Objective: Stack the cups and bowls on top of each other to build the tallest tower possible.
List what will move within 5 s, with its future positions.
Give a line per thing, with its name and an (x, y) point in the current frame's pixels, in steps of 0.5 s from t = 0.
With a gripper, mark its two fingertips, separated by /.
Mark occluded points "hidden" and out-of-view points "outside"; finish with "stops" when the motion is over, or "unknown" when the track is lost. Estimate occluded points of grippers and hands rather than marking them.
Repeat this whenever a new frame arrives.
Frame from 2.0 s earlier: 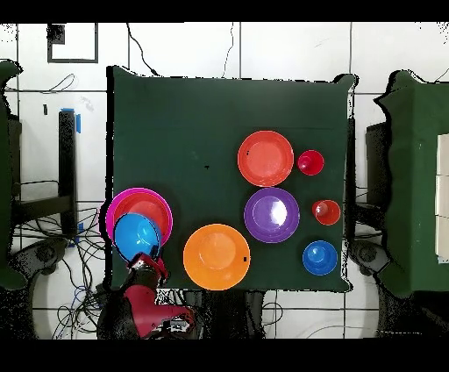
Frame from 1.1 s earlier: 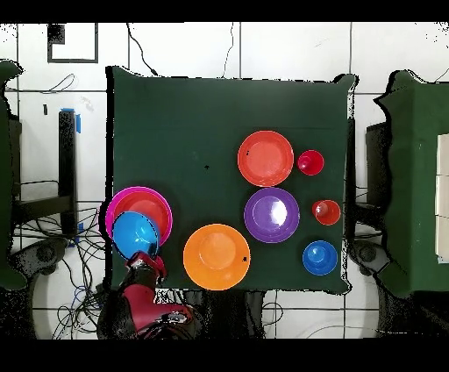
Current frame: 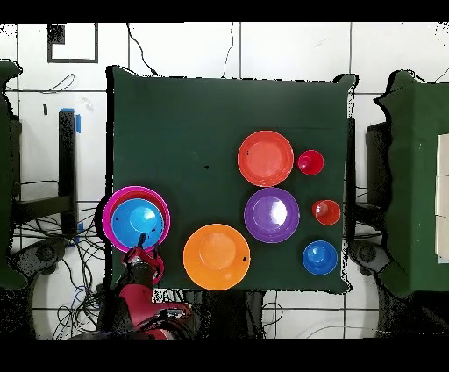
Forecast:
gripper: (147, 236)/(156, 243) (146, 235)/(155, 242) (156, 233)/(166, 241) (193, 237)/(203, 245) (212, 245)/(222, 254) (215, 244)/(225, 252) (205, 241)/(216, 248) (193, 236)/(204, 243) (192, 231)/(202, 238) (199, 229)/(209, 236) (203, 235)/(212, 243)

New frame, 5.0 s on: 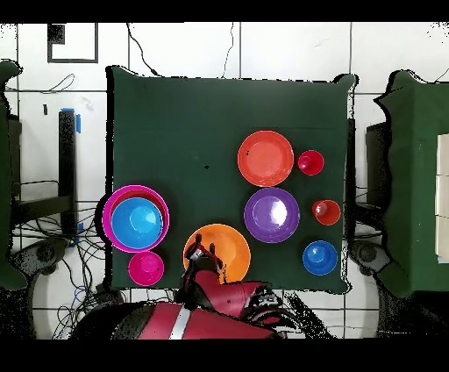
gripper: (201, 238)/(211, 245) (200, 237)/(210, 244) (208, 224)/(218, 233) (213, 214)/(223, 223) (200, 210)/(211, 218) (189, 207)/(200, 214) (187, 204)/(197, 211) (191, 201)/(200, 208) (193, 205)/(203, 212) (202, 203)/(212, 210) (213, 210)/(223, 219)

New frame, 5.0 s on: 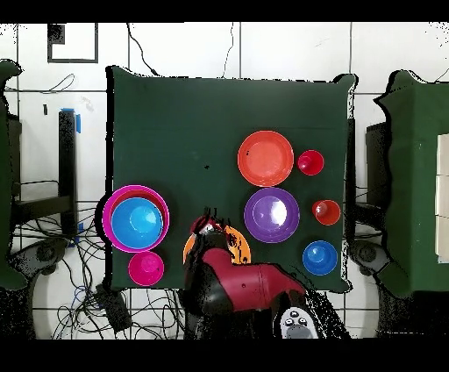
gripper: (213, 210)/(223, 219) (207, 226)/(217, 235) (208, 232)/(217, 240) (210, 234)/(219, 242) (213, 231)/(222, 239) (226, 220)/(235, 229) (244, 206)/(253, 217) (244, 196)/(253, 206) (236, 192)/(246, 201) (235, 187)/(246, 195) (251, 177)/(261, 185)

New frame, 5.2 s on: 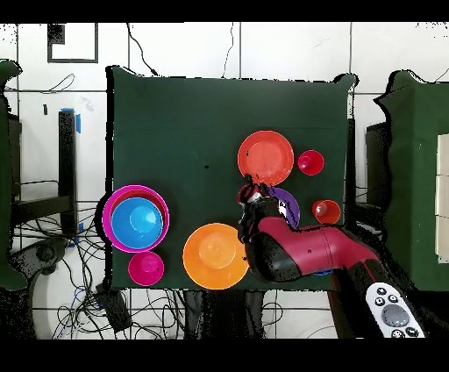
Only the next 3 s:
gripper: (254, 176)/(265, 183) (246, 176)/(257, 182) (224, 183)/(235, 188) (233, 186)/(244, 191) (259, 186)/(270, 192) (264, 191)/(275, 197) (256, 197)/(268, 203)

